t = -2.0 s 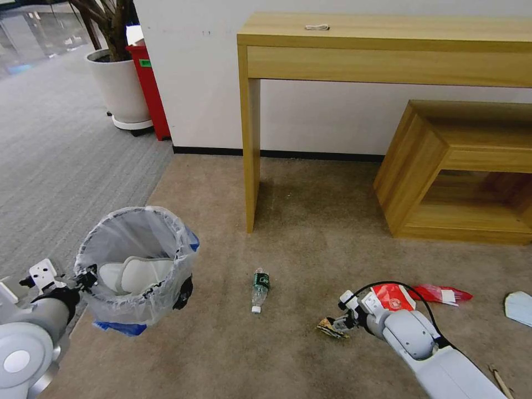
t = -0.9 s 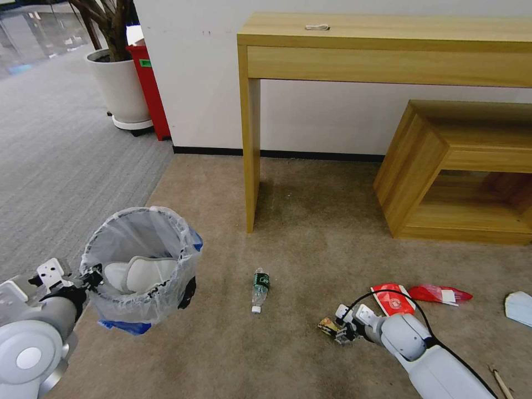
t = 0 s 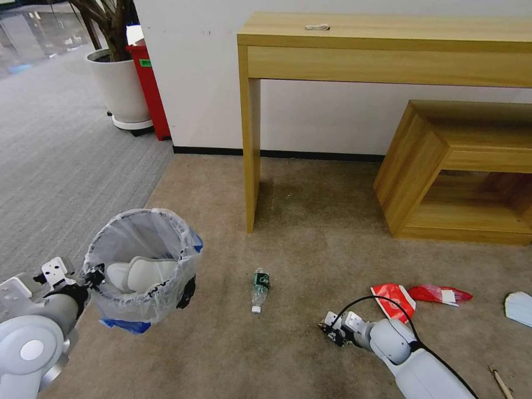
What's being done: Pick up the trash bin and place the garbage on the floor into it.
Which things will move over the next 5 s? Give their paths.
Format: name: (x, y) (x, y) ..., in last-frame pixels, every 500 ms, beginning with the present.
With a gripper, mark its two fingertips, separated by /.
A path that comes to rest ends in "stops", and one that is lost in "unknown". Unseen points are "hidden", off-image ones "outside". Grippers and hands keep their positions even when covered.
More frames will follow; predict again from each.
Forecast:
trash bin with plastic liner: (143, 270) (145, 269) (165, 280) (196, 294) (222, 304) (225, 303) (213, 295) (183, 286) (149, 283) (138, 280) (136, 276)
yellow snack wrapper: (332, 328) (338, 330) (296, 277) (262, 239) (227, 230) (199, 259) (220, 305) (193, 296) (164, 294) (155, 289) (153, 286)
robot's left gripper: (103, 267)/(103, 266) (105, 266)/(105, 266) (126, 272)/(126, 272) (159, 284)/(159, 284) (185, 291)/(185, 291) (186, 287)/(187, 287) (177, 283)/(177, 283) (149, 276)/(149, 276) (105, 274)/(105, 274) (96, 272)/(96, 272) (93, 270)/(93, 270)
robot's right gripper: (325, 325)/(323, 330) (330, 330)/(330, 330) (285, 269)/(284, 269) (261, 227)/(261, 227) (220, 222)/(220, 223) (191, 247)/(191, 249) (209, 238)/(205, 266) (245, 209)/(229, 245) (275, 219)/(247, 232) (271, 252)/(242, 257) (266, 276)/(237, 281)

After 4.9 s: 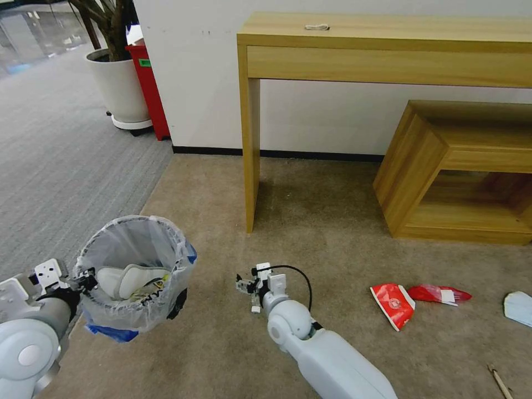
trash bin with plastic liner: (136, 277) (137, 275) (141, 276) (141, 276) (141, 277) (148, 279) (158, 283) (174, 286) (195, 288) (210, 290) (210, 290)
yellow snack wrapper: (153, 286) (154, 284) (156, 287) (157, 287) (157, 287) (163, 291) (172, 296) (186, 300) (204, 303) (218, 306) (218, 306)
plastic bottle with green label: (260, 290) (260, 290) (260, 290) (260, 290) (260, 290) (262, 272) (264, 242) (251, 204) (222, 184) (203, 209) (203, 220)
robot's left gripper: (93, 270)/(93, 270) (95, 269)/(95, 269) (99, 269)/(99, 269) (99, 270)/(99, 270) (99, 270)/(100, 270) (100, 271)/(100, 271) (113, 274)/(113, 274) (136, 279)/(137, 279) (164, 278)/(165, 278) (177, 276)/(177, 276) (171, 274)/(171, 274)
robot's right gripper: (266, 271)/(238, 276) (270, 288)/(242, 293) (270, 287)/(243, 290) (266, 286)/(243, 289) (273, 286)/(252, 289) (266, 285)/(259, 285) (266, 258)/(263, 258) (259, 195)/(256, 196) (213, 171)/(210, 173) (202, 212)/(199, 215) (209, 221)/(204, 228)

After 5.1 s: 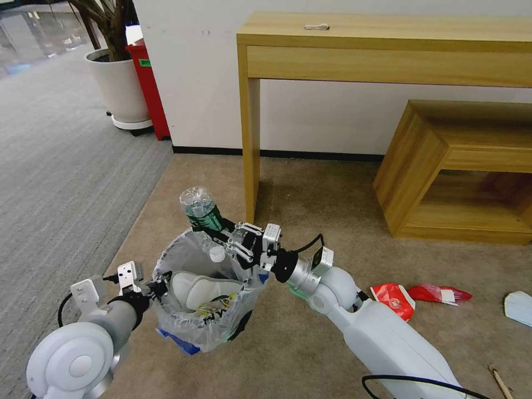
trash bin with plastic liner: (209, 289) (213, 288) (201, 285) (189, 282) (181, 281) (184, 280) stops
yellow snack wrapper: (217, 306) (220, 306) (210, 301) (198, 298) (190, 297) stops
plastic bottle with green label: (204, 221) (228, 270) (220, 267) (209, 265) (201, 264) (205, 262) (207, 262) (207, 261) (207, 261) stops
crumpled white and blue plastic bag: hidden hidden hidden hidden hidden hidden hidden hidden (493, 360) (447, 322) (443, 320)
robot's left gripper: (171, 275)/(172, 275) (175, 273)/(175, 273) (170, 270)/(170, 270) (145, 273)/(145, 273) (143, 268)/(143, 268) (144, 268)/(145, 268) (146, 269)/(146, 269) (146, 268)/(146, 268) stops
robot's right gripper: (210, 219)/(204, 230) (218, 211)/(199, 242) (222, 215)/(201, 251) (319, 167)/(287, 179) (411, 177)/(372, 185) (427, 193)/(386, 198) (428, 197)/(386, 203) (431, 196)/(389, 201) (432, 196)/(390, 200) (431, 197)/(389, 200) (427, 198)/(386, 201)

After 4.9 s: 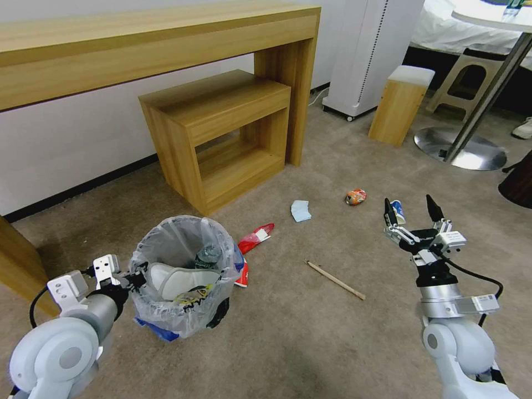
trash bin with plastic liner: (186, 278) (176, 274) (165, 271) (156, 268) (156, 268) (157, 269) (158, 269) (159, 270) (161, 271) stops
yellow snack wrapper: (194, 295) (185, 292) (176, 288) (169, 285) (169, 285) (169, 285) (171, 286) (172, 287) (173, 288) stops
plastic bottle with green label: (207, 259) (197, 255) (187, 252) (179, 249) (179, 249) (179, 250) (182, 250) (183, 250) (185, 251) stops
robot's left gripper: (147, 265)/(147, 265) (130, 262)/(130, 262) (121, 261)/(121, 261) (116, 262)/(116, 262) (116, 262)/(116, 262) (117, 262)/(117, 262) stops
robot's right gripper: (428, 198)/(386, 201) (425, 199)/(384, 202) (461, 198)/(416, 196) (479, 205)/(429, 204) (475, 205)/(424, 210) (461, 228)/(416, 232) (443, 272)/(407, 279) (453, 298)/(424, 314) (471, 305)/(451, 328) (455, 308)/(436, 332) (448, 312)/(430, 334)

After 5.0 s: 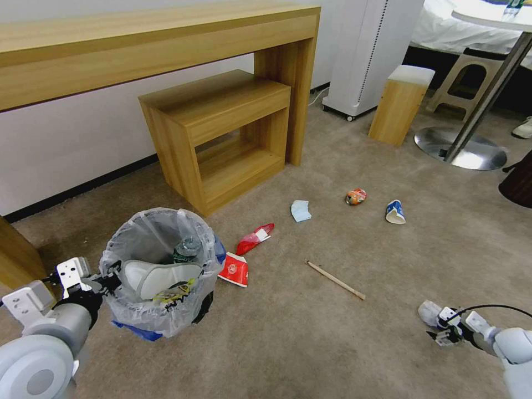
trash bin with plastic liner: (163, 273) (164, 273) (161, 275) (164, 276) (173, 281) (188, 290) (208, 295) (228, 299) (240, 301) (240, 300) (234, 297)
yellow snack wrapper: (174, 292) (175, 292) (173, 294) (175, 295) (183, 301) (195, 311) (214, 315) (232, 319) (243, 321) (243, 320) (237, 318)
plastic bottle with green label: (187, 253) (188, 253) (187, 254) (189, 255) (197, 262) (211, 271) (230, 276) (249, 281) (261, 283) (260, 282) (254, 279)
crumpled white and blue plastic bag: (443, 320) (445, 323) (448, 323) (442, 309) (411, 259) (361, 219) (317, 223) (273, 228) (244, 236) (240, 249) (231, 260)
robot's left gripper: (120, 264)/(120, 264) (122, 263)/(122, 263) (119, 265)/(119, 265) (121, 266)/(121, 266) (135, 272)/(135, 272) (145, 278)/(145, 278) (178, 281)/(178, 280) (198, 283)/(198, 283) (201, 283)/(202, 283) (203, 281)/(203, 281) (198, 278)/(198, 278)
robot's right gripper: (448, 312)/(430, 334) (456, 322)/(441, 340) (462, 327)/(457, 332) (458, 325)/(458, 325) (409, 259)/(409, 260) (362, 210)/(362, 210) (298, 202)/(298, 202) (264, 217)/(264, 217) (248, 248)/(248, 248) (250, 257)/(249, 263) (260, 246)/(255, 276)

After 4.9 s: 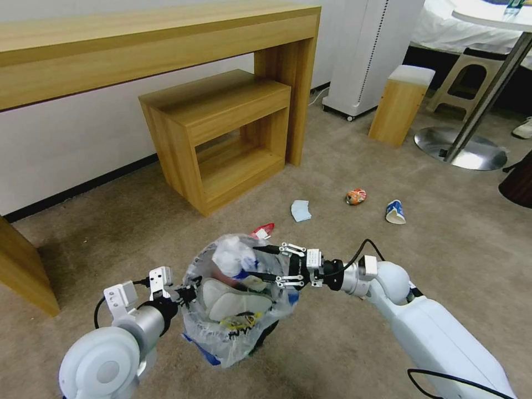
trash bin with plastic liner: (239, 299) (212, 289) (184, 278) (152, 268) (137, 265) (129, 263) (131, 264) (136, 266) (145, 269) stops
yellow snack wrapper: (242, 320) (218, 309) (193, 297) (166, 283) (154, 278) (147, 276) (148, 277) (153, 279) (160, 283) stops
plastic bottle with green label: (259, 281) (235, 270) (210, 259) (181, 244) (167, 240) (159, 238) (161, 239) (165, 239) (173, 243) stops
crumpled white and blue plastic bag: (237, 260) (209, 257) (182, 255) (152, 248) (136, 246) (128, 245) (130, 246) (135, 247) (143, 250) (148, 251) (143, 250)
robot's left gripper: (200, 279)/(200, 279) (187, 275)/(187, 275) (152, 268)/(152, 268) (119, 263)/(119, 263) (89, 262)/(89, 262) (88, 261)/(88, 261) (89, 262)/(89, 262) (94, 266)/(95, 266) (103, 267)/(103, 267) stops
robot's right gripper: (257, 249)/(253, 275) (275, 228)/(268, 275) (347, 177)/(319, 201) (382, 196)/(349, 211) (383, 204)/(350, 219) (375, 212)/(343, 228) (359, 228)/(331, 247) (359, 265)/(338, 285) (363, 277)/(343, 295) (353, 289)/(335, 307) (347, 297)/(337, 308)

